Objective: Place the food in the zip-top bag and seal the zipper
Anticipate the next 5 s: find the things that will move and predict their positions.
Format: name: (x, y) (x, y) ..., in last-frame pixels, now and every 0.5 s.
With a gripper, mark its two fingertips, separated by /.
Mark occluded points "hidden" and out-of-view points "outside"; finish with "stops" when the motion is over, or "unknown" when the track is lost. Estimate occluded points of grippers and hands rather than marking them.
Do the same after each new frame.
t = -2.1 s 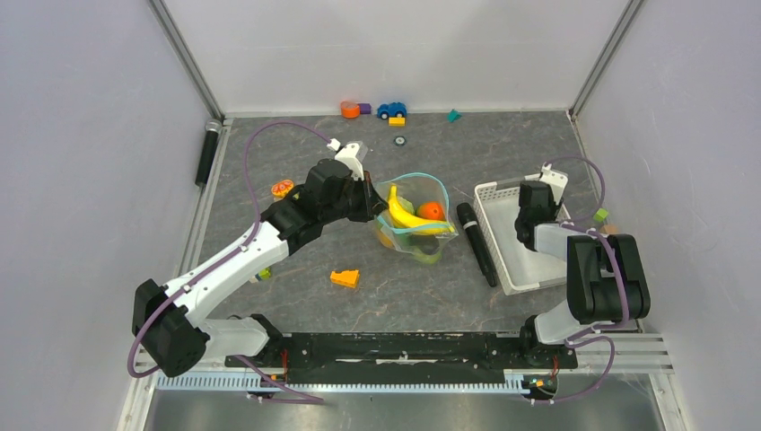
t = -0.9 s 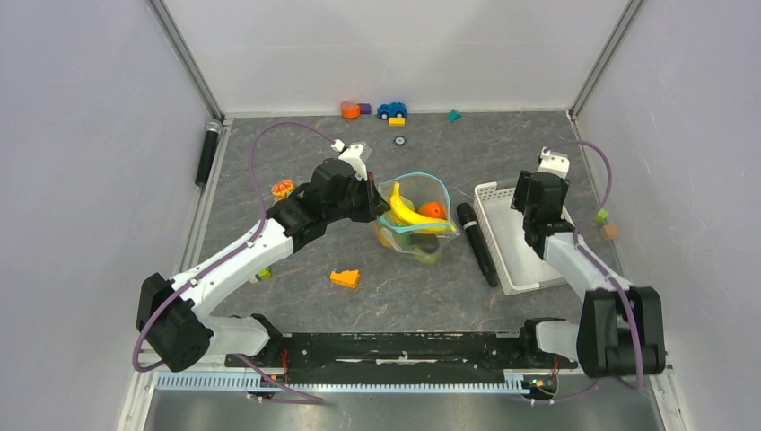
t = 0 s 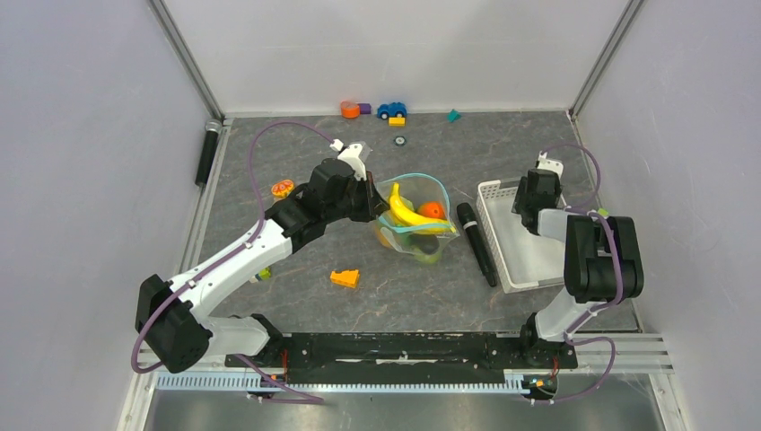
clear zip-top bag of toy food: (415, 218) (415, 218) (415, 218) (412, 219) (403, 220) (400, 217) (398, 215) (396, 215) (391, 216) stops
small beige garlic bulb: hidden hidden (452, 182) (405, 195) hidden (405, 199) (399, 198) (397, 198) (393, 200) stops
yellow toy bananas: (413, 217) (413, 217) (413, 217) (410, 216) (404, 214) (402, 212) (400, 212) (397, 213) (391, 215) stops
left gripper: (388, 205)/(388, 210) (388, 205)/(388, 210) (388, 205)/(388, 210) (387, 205)/(387, 210) (384, 204)/(384, 209) (379, 203)/(379, 208) (370, 201)/(370, 206) (366, 202)/(366, 207) (361, 205)/(361, 210) (356, 207)/(356, 212) (354, 208)/(354, 212)
right gripper: (521, 185)/(549, 188) (501, 187)/(522, 185) (440, 189)/(459, 176) (397, 210)/(409, 189) (400, 220)/(404, 195) (393, 224)/(420, 195) (418, 230)/(448, 202) (426, 248)/(453, 215) (425, 257)/(443, 222) (421, 244)/(430, 216) (416, 242)/(419, 223)

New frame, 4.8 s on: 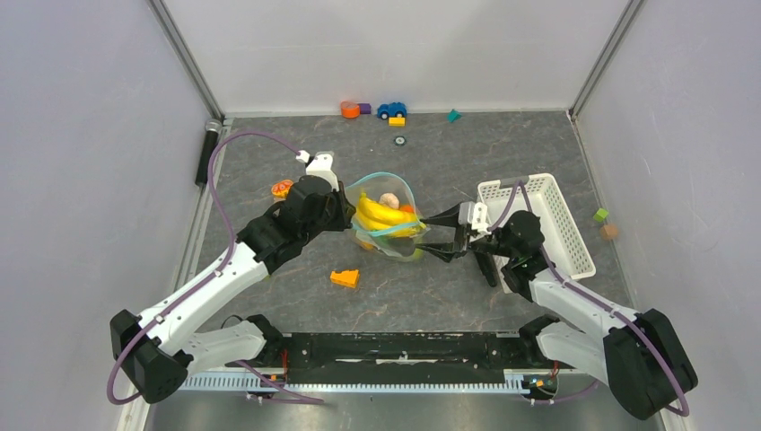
left gripper: (354, 207)/(354, 212) (352, 208)/(352, 213) (371, 186)/(378, 211) (389, 171)/(401, 212) (406, 213)/(399, 234) (419, 219)/(415, 227) (422, 222)/(419, 227) (427, 222)/(424, 227) (428, 223)/(426, 227) (426, 219)/(425, 224) (416, 219)/(416, 224)
right gripper: (416, 245)/(420, 221) (416, 236)/(419, 227) (416, 228)/(418, 221) (416, 220)/(417, 216) (414, 220)/(415, 217) (415, 223)/(416, 219) (414, 229)/(416, 224) (417, 229)/(418, 224) (417, 229)/(419, 224) (427, 224)/(428, 219) (426, 219)/(427, 216)

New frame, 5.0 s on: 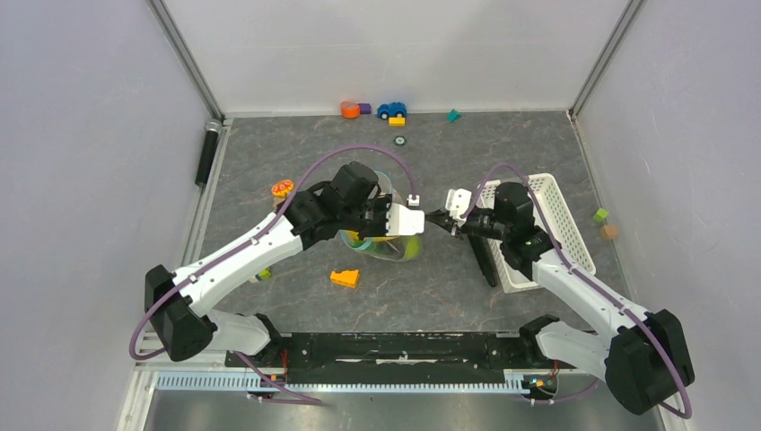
clear zip-top bag of toy food: (382, 220) (381, 221) (380, 221) (384, 220) (389, 221) (390, 224) (389, 226) (389, 229) (388, 232) (388, 234) (401, 228)
right gripper: (426, 219)/(427, 215) (407, 243)/(417, 211) (415, 228)/(416, 220) (416, 223)/(417, 218) (419, 219)/(421, 216) (418, 219)/(420, 215) (417, 219)/(418, 215) (415, 220)/(416, 215) (414, 220)/(415, 215) (412, 220)/(413, 214) (425, 220)/(426, 215)

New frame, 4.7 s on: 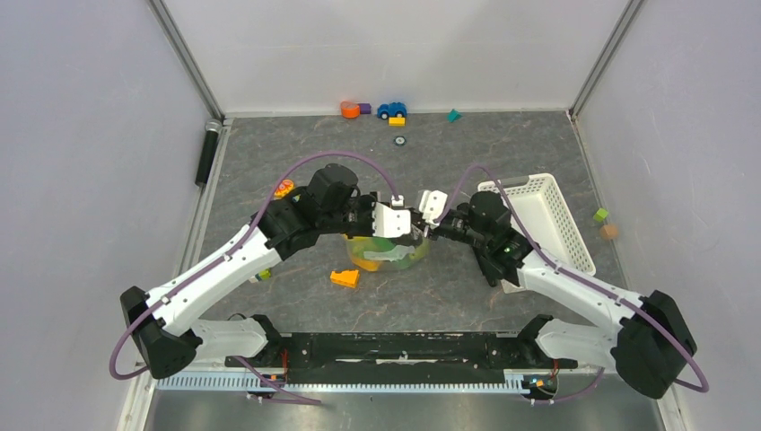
clear zip-top bag of toy food: (388, 236) (413, 221) (430, 210) (432, 214) (427, 226) (421, 233) (421, 233) (419, 234) (405, 245) (408, 252) (404, 252)
yellow toy bananas: hidden (428, 193) (437, 193) (437, 199) (427, 213) (425, 222) (425, 220) (422, 216) (415, 227) (412, 235) (412, 237)
left gripper: (405, 219)/(405, 224) (404, 215)/(404, 221) (401, 205)/(401, 225) (399, 189)/(399, 234) (408, 180)/(406, 237) (425, 192)/(422, 230) (430, 215)/(429, 221) (417, 214)/(417, 219) (409, 213)/(409, 219) (409, 221)/(409, 227) (412, 213)/(409, 237)
right gripper: (411, 220)/(413, 214) (437, 219)/(439, 215) (451, 224)/(454, 220) (446, 223)/(449, 219) (437, 219)/(440, 215) (436, 222)/(438, 219) (440, 223)/(443, 220) (437, 222)/(441, 214) (425, 220)/(432, 200) (419, 228)/(420, 207) (419, 229)/(421, 225)

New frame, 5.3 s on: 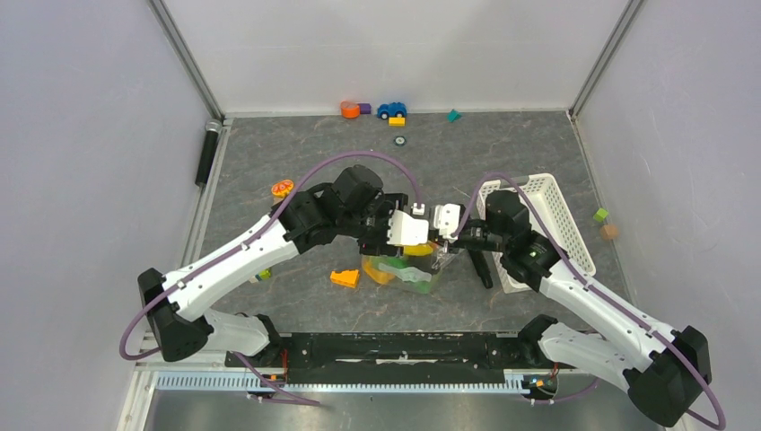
clear zip-top bag of toy food: (403, 252) (407, 250) (414, 249) (415, 251) (412, 250) (411, 250) (413, 249) (420, 246) (419, 244) (408, 243) (389, 229)
yellow toy bananas: (413, 240) (417, 239) (421, 236) (422, 236) (420, 238) (420, 238) (421, 236) (426, 227) (421, 225) (411, 225) (395, 211)
left gripper: (415, 202)/(407, 250) (419, 201)/(411, 246) (421, 199)/(413, 244) (407, 201)/(402, 248) (425, 219)/(424, 233) (429, 224)/(429, 230) (428, 224)/(428, 230) (418, 220)/(418, 226) (400, 218)/(400, 223) (385, 213)/(385, 219) (373, 184)/(370, 190)
right gripper: (422, 233)/(423, 229) (427, 233)/(428, 228) (430, 230)/(431, 225) (425, 227)/(426, 223) (430, 232)/(431, 227) (432, 233)/(433, 229) (433, 231)/(435, 227) (436, 222)/(438, 218) (435, 220)/(437, 217) (422, 221)/(425, 217) (401, 198)/(404, 194)

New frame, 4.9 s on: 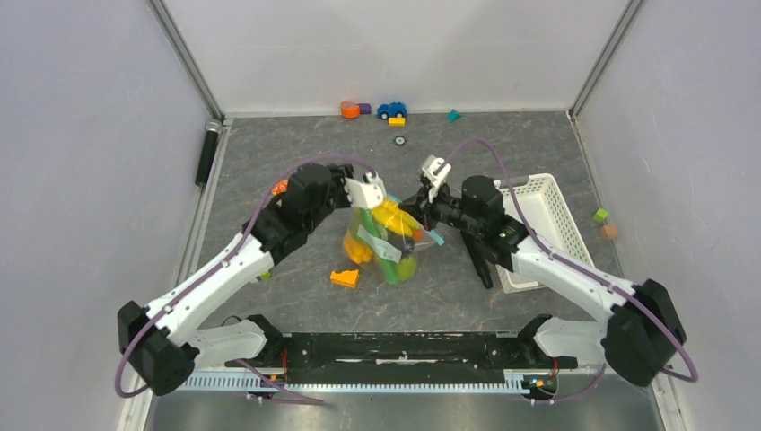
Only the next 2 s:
clear zip-top bag of toy food: (388, 237) (394, 193) (396, 179) stops
yellow toy bananas: (396, 219) (393, 172) (391, 163) stops
left gripper: (376, 194)/(373, 200) (360, 137)/(356, 144) (314, 137)/(326, 142) (293, 181)/(306, 180) (291, 186)/(304, 186)
right gripper: (400, 207)/(403, 204) (408, 155)/(410, 149) (442, 163)/(458, 164) (498, 214)/(556, 225) (515, 219)/(577, 237)

